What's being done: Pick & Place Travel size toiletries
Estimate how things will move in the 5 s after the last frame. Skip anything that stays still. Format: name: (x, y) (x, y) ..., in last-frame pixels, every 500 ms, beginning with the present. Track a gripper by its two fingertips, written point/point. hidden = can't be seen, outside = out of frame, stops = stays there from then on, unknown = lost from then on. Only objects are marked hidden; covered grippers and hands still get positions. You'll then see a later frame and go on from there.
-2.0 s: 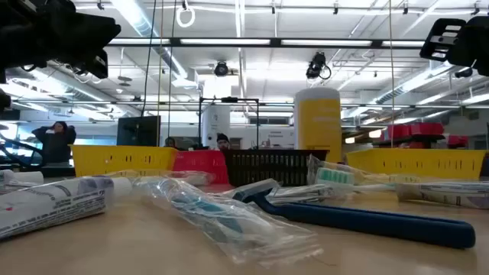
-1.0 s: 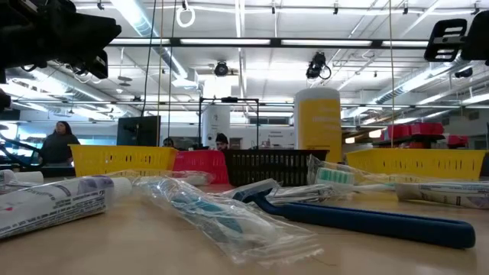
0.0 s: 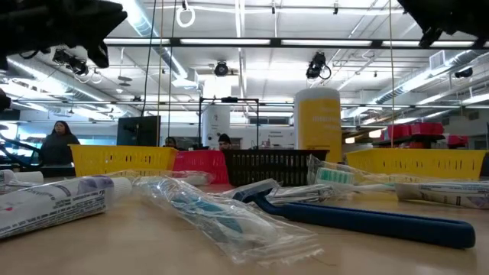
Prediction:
wrapped red toothbrush: hidden hidden hidden hidden hidden hidden (469, 173) (445, 131) (428, 115) (410, 125) (423, 143)
robot's left gripper: (127, 13)/(123, 6) (152, 20)/(149, 12) (178, 32)/(175, 22) (182, 42)/(180, 33) stops
robot's right gripper: outside outside/(355, 7) (457, 68)/(441, 89) outside outside outside outside (484, 144)/(480, 145) (431, 121)/(429, 121) (413, 133)/(410, 132) (429, 153)/(425, 153)

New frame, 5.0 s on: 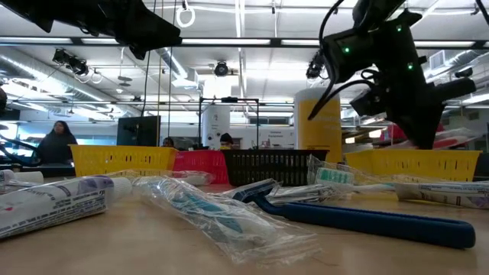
wrapped green toothbrush: (388, 184) (388, 184) (388, 184) (388, 184) (388, 184) (387, 186) (391, 163) (420, 120) (436, 108) (435, 134) (442, 146)
robot's left gripper: (182, 41)/(180, 33) (182, 41)/(180, 33) (179, 50)/(178, 42) stops
robot's right gripper: (429, 153)/(425, 153) (430, 152)/(417, 151) (407, 126)/(396, 131) (411, 133)/(389, 137) (398, 182)/(381, 178) (395, 195)/(384, 191) (404, 184)/(396, 183) (417, 109)/(412, 109) (439, 112)/(435, 111) (440, 139)/(435, 138) (442, 153)/(433, 152)

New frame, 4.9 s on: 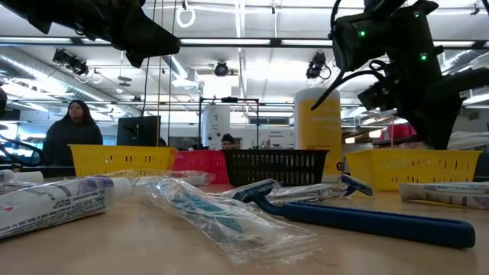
wrapped blue toothbrush: (154, 180) (154, 180) (154, 180) (154, 180) (154, 180) (154, 180) (154, 180) (151, 181) (155, 181) (159, 167) (163, 144)
robot's left gripper: (179, 50)/(178, 42) (179, 50)/(178, 42) (171, 65)/(170, 54) (163, 69)/(156, 56) (155, 92)/(146, 79) (138, 111)/(141, 102) (124, 164)/(127, 162) (117, 189)/(123, 189) (119, 189)/(120, 189) (123, 173)/(123, 173) (142, 142)/(142, 142)
robot's right gripper: (443, 152)/(435, 151) (441, 151)/(425, 150) (394, 122)/(385, 125) (331, 104)/(326, 113) (317, 99)/(314, 107) (313, 97)/(310, 105) (311, 94)/(307, 105) (311, 94)/(307, 104) (310, 93)/(306, 104) (283, 74)/(279, 86) (268, 73)/(262, 85)

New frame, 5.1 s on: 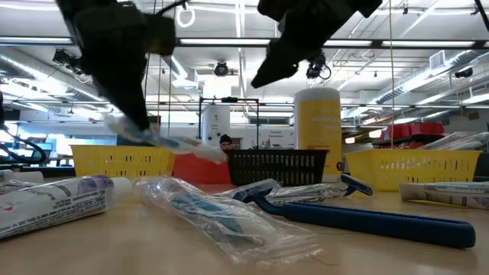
wrapped blue toothbrush: (164, 140) (177, 121) (184, 111) (184, 108) (189, 116) (201, 102) (286, 91) (385, 97) (427, 119) (431, 137) (440, 144)
robot's left gripper: (147, 128)/(147, 128) (170, 97)/(170, 97) (174, 98)/(174, 98) (179, 93)/(179, 93) (180, 94)/(181, 92) (187, 68)/(192, 63) (176, 47)/(180, 42) stops
robot's right gripper: (258, 75)/(251, 85) (200, 86)/(196, 87) (183, 117)/(183, 112) (183, 122)/(184, 119) (183, 121)/(183, 120) (196, 104)/(197, 104) (264, 84)/(265, 84) (401, 111)/(399, 111) (424, 136)/(420, 135) (415, 146)/(406, 144) (427, 132)/(411, 130)

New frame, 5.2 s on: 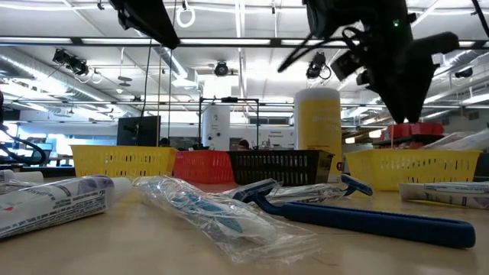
small white toothpaste tube: (452, 195) (452, 195) (452, 195) (452, 195) (452, 195) (452, 195) (452, 195) (452, 195) (448, 192) (384, 127) (297, 118)
robot's left gripper: (175, 47)/(177, 44) (155, 76)/(154, 72) (162, 63)/(157, 55) (167, 62)/(164, 55) (168, 61)/(165, 55) (168, 61)/(164, 55) (168, 61)/(165, 55) (168, 61)/(165, 55) (168, 61)/(165, 55) (169, 61)/(165, 55) (171, 57)/(168, 51)
robot's right gripper: (414, 123)/(401, 123) (369, 117)/(355, 122) (300, 87)/(290, 99) (292, 95)/(284, 104) (291, 93)/(287, 97) (327, 78)/(316, 89) (434, 100)/(401, 119) outside/(478, 181) outside/(478, 209) (420, 149)/(412, 154) (281, 116)/(283, 117)

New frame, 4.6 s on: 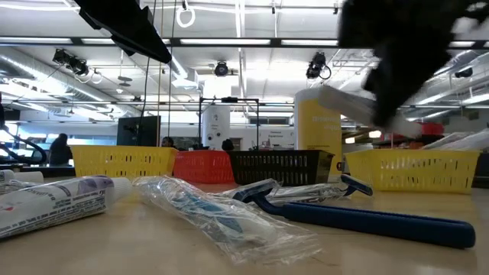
small white toothpaste tube: (368, 112) (279, 119) hidden hidden hidden hidden hidden hidden hidden hidden hidden
robot's left gripper: (169, 60)/(166, 54) (171, 57)/(168, 51) (172, 57)/(168, 51) (176, 56)/(173, 51) (185, 51)/(184, 46) (185, 50)/(184, 46) (185, 50)/(185, 46) (179, 50)/(177, 43) (189, 48)/(186, 40) (202, 48)/(200, 39) (207, 62)/(206, 56)
robot's right gripper: (370, 125)/(366, 130) (280, 129)/(282, 129) (285, 168)/(287, 166) (348, 114)/(344, 118) (457, 133)/(448, 133) (438, 136)/(431, 136) (432, 134)/(421, 137) (402, 107)/(388, 123) (394, 74)/(360, 101) (335, 158)/(320, 158) (326, 198)/(314, 195)

